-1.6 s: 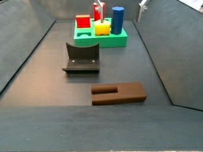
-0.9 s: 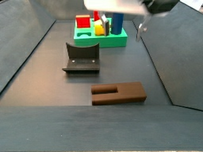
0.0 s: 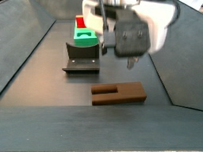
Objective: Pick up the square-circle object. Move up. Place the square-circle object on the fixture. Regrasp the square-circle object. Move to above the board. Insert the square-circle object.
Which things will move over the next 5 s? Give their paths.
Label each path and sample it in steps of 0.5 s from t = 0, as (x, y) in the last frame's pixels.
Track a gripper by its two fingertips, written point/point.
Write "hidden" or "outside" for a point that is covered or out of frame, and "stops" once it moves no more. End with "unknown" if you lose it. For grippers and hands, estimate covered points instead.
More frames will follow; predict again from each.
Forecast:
brown square-circle object: (119, 93) (119, 93) (119, 93) (119, 93) (117, 92) (117, 92) (116, 92) (115, 91) (112, 90) (114, 90) (115, 86)
gripper: (105, 56)/(128, 67) (108, 63)/(127, 79) (115, 72)/(131, 90) (121, 78)/(135, 98) (121, 77)/(133, 96) (126, 79)/(139, 97) (123, 79)/(135, 97) (123, 82)/(130, 93) (123, 84)/(128, 92) (126, 85)/(131, 93) (126, 79)/(132, 87)

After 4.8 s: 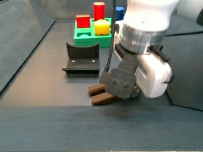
brown square-circle object: (115, 89) (115, 80) (115, 71) (115, 59) (112, 43) (105, 29) (91, 17) (84, 16) (81, 17) (81, 19) (83, 19)
gripper: (126, 82)/(131, 91) (127, 74)/(133, 83) (128, 64)/(135, 73) (130, 55)/(137, 63) (134, 39)/(142, 48) (114, 19)/(124, 25) (97, 9)/(108, 14) (83, 9)/(95, 13) (77, 11)/(89, 13) (77, 10)/(88, 12) (77, 9)/(89, 9)

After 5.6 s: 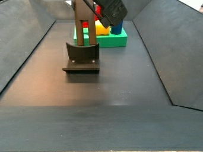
brown square-circle object: (85, 20) (86, 30) (85, 45) (84, 48) stops
gripper: (78, 8)/(89, 8) (79, 18)/(90, 18) (79, 34)/(89, 34) (72, 31)/(94, 31) (69, 12)/(94, 13) (77, 8)/(102, 8) (92, 8)/(117, 8) (104, 19)/(126, 21) (105, 29)/(124, 34) (107, 30)/(122, 36) (109, 32)/(118, 36)

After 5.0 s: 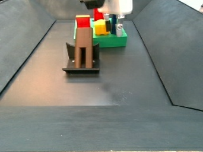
green board: (101, 33) (102, 33) (103, 33) (101, 34) (99, 34) (97, 35) (96, 35) stops
gripper: (109, 32)/(118, 36) (110, 33)/(114, 34) (107, 33)/(108, 34) (100, 33)/(100, 34) (95, 34)/(94, 34) (92, 34)/(90, 34) (89, 34)/(86, 34) (87, 34)/(84, 34) (85, 34)/(82, 34) stops

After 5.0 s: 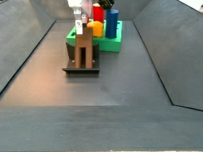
brown square-circle object: (84, 48) (84, 48) (84, 48) (84, 46) (80, 38) (71, 24) (70, 12) (89, 1) hidden hidden hidden
gripper: (84, 34)/(80, 34) (84, 34)/(80, 34) (84, 34)/(80, 34) (84, 34)/(80, 34) (78, 30)/(76, 30) (69, 14)/(65, 12) outside outside outside outside outside

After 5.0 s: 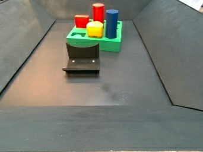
brown square-circle object: hidden hidden hidden hidden (113, 0) (113, 1) (112, 3) (114, 5) (116, 7) stops
gripper: outside outside outside outside outside outside outside outside outside outside (114, 2)/(114, 4)

